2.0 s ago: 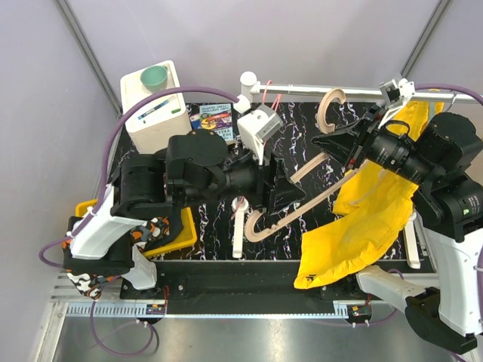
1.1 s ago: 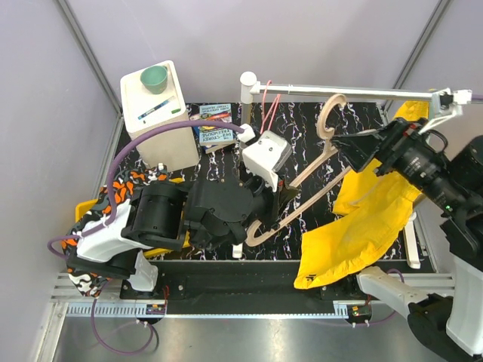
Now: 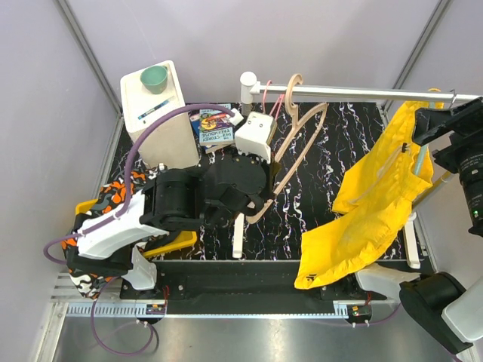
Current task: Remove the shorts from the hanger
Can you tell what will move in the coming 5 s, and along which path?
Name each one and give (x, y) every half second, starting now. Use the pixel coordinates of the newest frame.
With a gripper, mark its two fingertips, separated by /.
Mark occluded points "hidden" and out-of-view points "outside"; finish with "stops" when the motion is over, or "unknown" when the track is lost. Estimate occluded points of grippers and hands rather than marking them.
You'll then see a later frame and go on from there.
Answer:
beige hanger: (289, 146) (283, 145) (293, 147) (295, 146) (296, 145) (295, 148) (293, 146) (287, 143) (285, 140) (285, 137) (284, 136)
yellow shorts: (372, 204) (372, 204) (372, 204) (372, 204) (372, 201) (371, 187) (373, 180) (356, 205) (340, 225) (329, 240) (325, 247)
mint green hanger: (426, 140) (426, 140) (426, 140) (426, 140) (427, 140) (433, 141) (430, 139) (398, 138) (387, 172) (381, 194) (381, 207)
robot's left gripper: (279, 164)/(279, 164) (268, 157)/(300, 174) (329, 140)/(361, 173) (394, 181)/(423, 215) (398, 175)/(430, 201) (400, 183)/(405, 187) (392, 177)/(396, 181) (354, 179)/(358, 183) (333, 206)/(337, 210) (324, 225)/(327, 229) (319, 216)/(328, 238)
robot's right gripper: (421, 105)/(453, 128) (419, 110)/(452, 133) (403, 107)/(433, 131) outside outside outside (464, 144)/outside (418, 137)/(450, 148) (393, 146)/(426, 147) (368, 162)/(390, 156) (382, 167)/(386, 165)

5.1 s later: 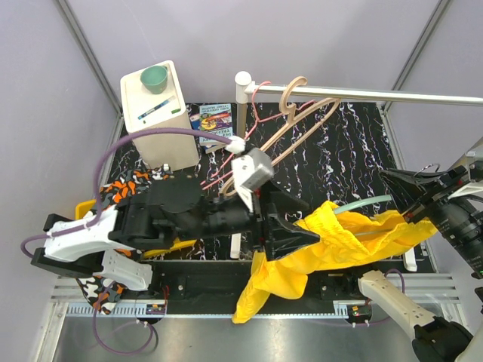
beige hanger: (283, 136) (284, 136) (286, 138) (286, 140) (287, 142) (288, 144) (289, 146) (291, 147) stops
yellow shorts: (325, 248) (323, 250) (321, 252) (323, 250) (318, 251) (305, 255) (279, 261) (251, 255) (214, 217) (111, 156) (118, 139)
mint green hanger: (381, 209) (381, 210) (381, 212) (377, 212) (364, 202) (357, 189) (373, 178) (363, 173) (365, 165) (350, 159) (346, 161)
robot's left gripper: (310, 207)/(322, 235) (320, 191)/(334, 213) (331, 206)/(336, 215) (331, 209)/(331, 209) (286, 208)/(286, 208) (293, 220)/(293, 220) (240, 238)/(240, 238) (205, 211)/(205, 211) (165, 131)/(165, 131) (9, 43)/(9, 43) (12, 16)/(12, 16)
robot's right gripper: (383, 167)/(387, 166) (382, 168)/(385, 167) (381, 171)/(384, 170) (389, 170)/(393, 169) (423, 168)/(427, 169) (385, 146)/(386, 147) (422, 112)/(422, 111) (410, 115)/(411, 115) (423, 106)/(424, 106) (399, 104)/(401, 105) (394, 108)/(396, 108)

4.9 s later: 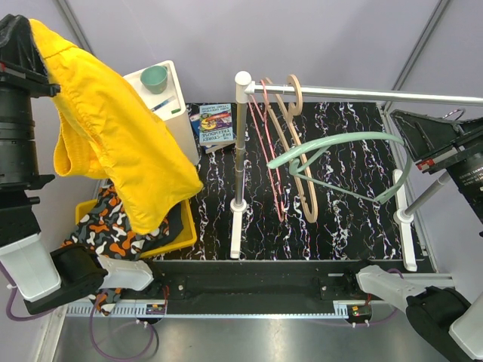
yellow shorts: (118, 134) (113, 188) (150, 207) (154, 214) (153, 218) stops
mint green hanger: (347, 161) (337, 159) (331, 157) (325, 166) (322, 175) (324, 180) (329, 211) (334, 243) (334, 252) (338, 255) (342, 248)
robot's left gripper: (16, 14)/(16, 14) outside (99, 114)/(99, 114) (119, 176)/(119, 176) (127, 213)/(127, 213) (113, 224)/(123, 197) (108, 160)/(119, 139) (224, 123)/(236, 123) (324, 187)/(338, 203) (341, 228)/(351, 247) (356, 244)/(362, 255)
robot's right gripper: (394, 108)/(396, 108) (377, 108)/(380, 108) (369, 105)/(371, 106) (367, 116)/(369, 116) (353, 129)/(354, 129) (354, 130)/(356, 131) (354, 145)/(356, 145) (352, 185)/(354, 183) (368, 193)/(370, 190) (372, 197)/(375, 194) (377, 192)/(380, 190)

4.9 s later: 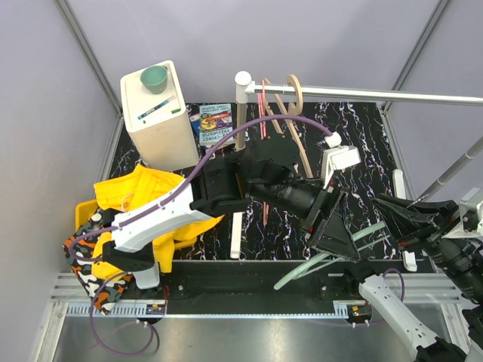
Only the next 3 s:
beige hanger: (294, 147) (292, 147) (290, 147) (289, 146) (289, 142) stops
mint green hanger: (340, 252) (364, 215) (374, 188) (353, 162) (337, 152) (334, 148) (332, 145)
robot's left gripper: (354, 242)/(361, 256) (364, 234)/(364, 235) (384, 204)/(385, 204) (370, 154)/(370, 154) (349, 142)/(349, 142) (335, 158)/(349, 149) (322, 162)/(344, 163)
robot's right gripper: (375, 193)/(379, 191) (385, 190)/(411, 177) (465, 187)/outside outside (440, 175)/(461, 182) (392, 172)/(411, 186) (361, 188)/(378, 210)

